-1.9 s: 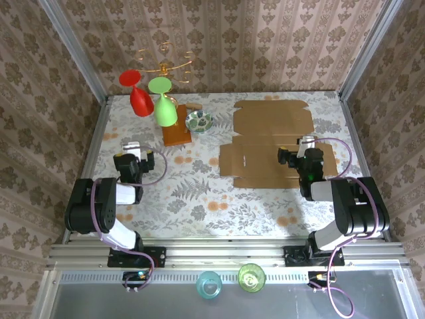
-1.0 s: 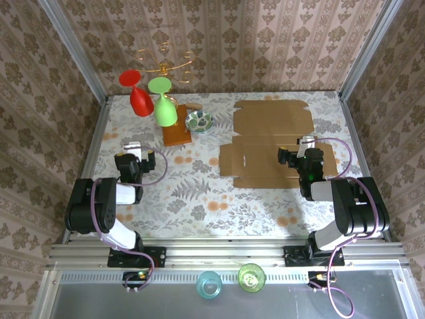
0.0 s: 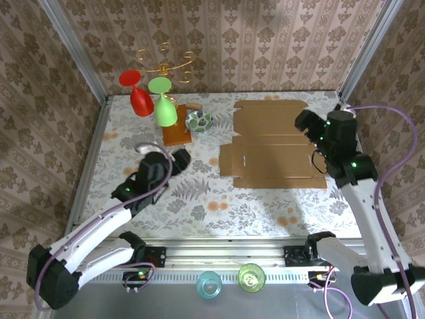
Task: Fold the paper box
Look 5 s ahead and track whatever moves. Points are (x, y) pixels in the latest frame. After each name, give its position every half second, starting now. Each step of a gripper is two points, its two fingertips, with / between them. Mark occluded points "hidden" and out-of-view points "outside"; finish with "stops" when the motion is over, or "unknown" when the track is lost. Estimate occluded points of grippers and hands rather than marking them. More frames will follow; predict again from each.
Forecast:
brown cardboard box: (276, 146) (276, 146) (276, 146) (276, 145) (278, 141) (278, 140) (273, 137) (269, 131) (268, 127) (266, 129) (265, 134)
robot's left gripper: (169, 159)/(184, 151) (209, 188)/(222, 176) (231, 180)/(237, 167) (229, 175)/(232, 166) (231, 165)/(231, 165) (232, 158)/(233, 158) (232, 156)/(232, 156) (230, 153)/(230, 153) (230, 153)/(230, 153) (205, 147)/(209, 136) (169, 151)/(175, 142)
robot's right gripper: (304, 115)/(323, 129) (278, 160)/(289, 176) (276, 162)/(285, 179) (276, 166)/(285, 182) (277, 174)/(284, 191) (276, 176)/(279, 194) (272, 161)/(274, 174) (273, 159)/(273, 164) (273, 162)/(273, 163) (286, 112)/(286, 112) (292, 67)/(292, 67)

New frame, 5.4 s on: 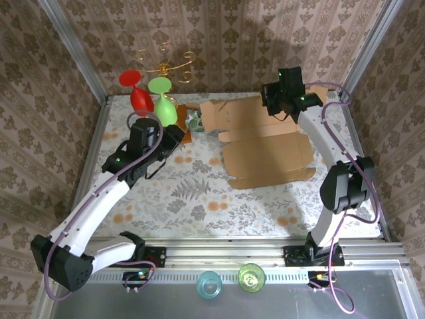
brown cardboard box: (264, 138) (265, 145) (265, 151) (268, 151) (271, 151) (273, 153) (273, 156) stops
robot's left gripper: (174, 141)/(181, 132) (194, 129)/(202, 121) (217, 123)/(225, 115) (228, 122)/(236, 114) (229, 121)/(236, 114) (203, 152)/(205, 149) (213, 151)/(215, 147) (225, 148)/(227, 143) (228, 151)/(231, 146) (223, 159)/(228, 152) (210, 171)/(216, 163)
robot's right gripper: (262, 94)/(262, 95) (262, 114)/(262, 115) (263, 113)/(263, 114) (262, 114)/(262, 114) (265, 116)/(265, 116) (275, 115)/(275, 116) (282, 116)/(281, 117) (285, 116)/(285, 116) (283, 120)/(283, 120) (279, 118)/(279, 118) (277, 118)/(276, 119)

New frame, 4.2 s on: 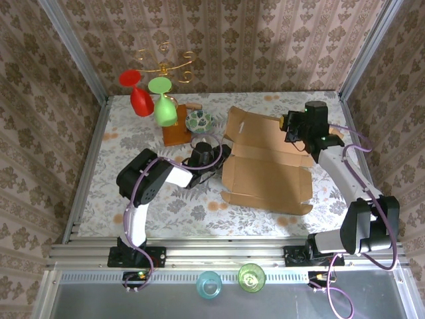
brown cardboard box: (271, 161) (273, 159) (275, 158) (277, 157) stops
robot's left gripper: (227, 154)/(231, 149) (219, 162)/(225, 155) (206, 168)/(212, 161) (201, 143)/(207, 141) (207, 145)/(214, 146) (219, 148)/(226, 151) (224, 148)/(231, 151) (229, 144)/(235, 146) (218, 147)/(224, 148) (238, 162)/(247, 162) (231, 153)/(241, 151)
robot's right gripper: (281, 119)/(281, 120) (278, 115)/(278, 115) (275, 119)/(275, 119) (272, 123)/(272, 123) stops

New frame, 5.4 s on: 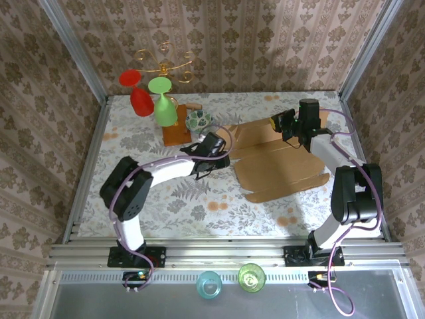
brown cardboard box: (278, 156) (278, 156) (278, 156) (278, 156) (278, 156) (278, 155) (278, 155) (277, 155) (276, 156) (278, 158) (282, 163)
robot's left gripper: (214, 162)/(225, 160) (243, 169)/(250, 171) (231, 160)/(239, 161) (227, 160)/(237, 160) (235, 151)/(242, 151) (242, 150)/(250, 150) (245, 150)/(253, 150) (238, 143)/(249, 144) (198, 142)/(205, 142) (196, 141)/(205, 141) (202, 139)/(211, 140)

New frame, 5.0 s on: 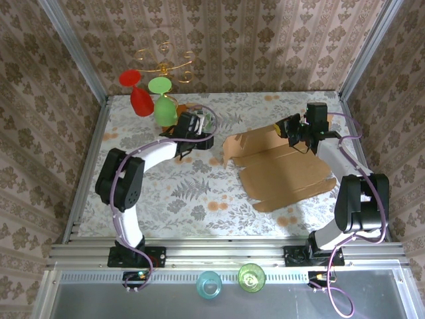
brown cardboard box: (282, 163) (285, 166) (285, 163) (283, 158) (281, 153) (280, 152) (282, 158) (280, 154) (279, 153) (277, 154) (275, 155)
robot's left gripper: (201, 139)/(211, 140) (220, 144)/(228, 147) (225, 152)/(233, 156) (211, 141)/(220, 144) (210, 144)/(219, 148) (218, 149)/(227, 154) (224, 152)/(232, 158) (225, 152)/(233, 157) (230, 151)/(238, 157) (228, 149)/(238, 153) (229, 147)/(239, 151)
robot's right gripper: (275, 126)/(275, 126) (273, 124)/(273, 125) (272, 125)/(272, 125) (263, 114)/(263, 114) (262, 118)/(262, 118) (261, 118)/(262, 119) (259, 120)/(259, 120) (259, 117)/(259, 117) (259, 119)/(259, 119) (261, 120)/(261, 120) (262, 121)/(262, 122)

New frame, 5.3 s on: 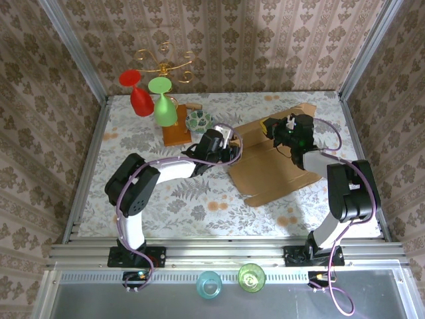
brown cardboard box: (274, 155) (272, 156) (271, 157) (270, 158) (270, 158) (270, 158) (267, 158) (262, 157) (249, 158) stops
robot's left gripper: (228, 147)/(239, 150) (226, 143)/(238, 145) (227, 145)/(235, 146) (227, 145)/(238, 146) (227, 146)/(234, 146) (228, 142)/(234, 143) (227, 141)/(228, 141) (222, 140)/(223, 140) (208, 142)/(208, 142) stops
robot's right gripper: (261, 122)/(261, 122) (260, 124)/(260, 124) (260, 125)/(260, 126) (260, 125)/(260, 125) (260, 124)/(260, 125) (261, 124)/(261, 124) (261, 124)/(261, 124) (259, 123)/(259, 134) (286, 106)/(288, 117) (278, 110)/(285, 120) (274, 113)/(279, 120)

